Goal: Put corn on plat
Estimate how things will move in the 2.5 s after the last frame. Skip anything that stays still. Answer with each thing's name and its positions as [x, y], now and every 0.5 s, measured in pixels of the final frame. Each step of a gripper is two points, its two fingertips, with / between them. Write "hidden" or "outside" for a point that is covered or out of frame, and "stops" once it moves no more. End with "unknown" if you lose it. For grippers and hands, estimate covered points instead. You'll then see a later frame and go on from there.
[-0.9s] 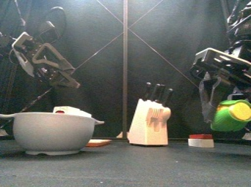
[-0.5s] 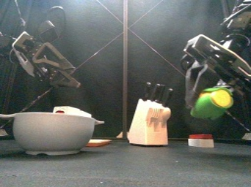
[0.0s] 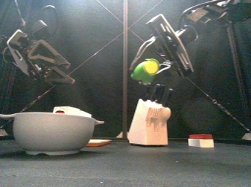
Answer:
green and yellow toy corn: [146, 71] [105, 78] [94, 96] [89, 107] [89, 126] [91, 129]
left gripper: [70, 66]/[75, 82] [66, 63]/[70, 80] stops
right gripper: [131, 69]/[153, 74] [94, 75]/[111, 82] [84, 93]/[100, 98] [80, 105]/[95, 109] [80, 105]/[93, 114] [76, 101]/[93, 114]

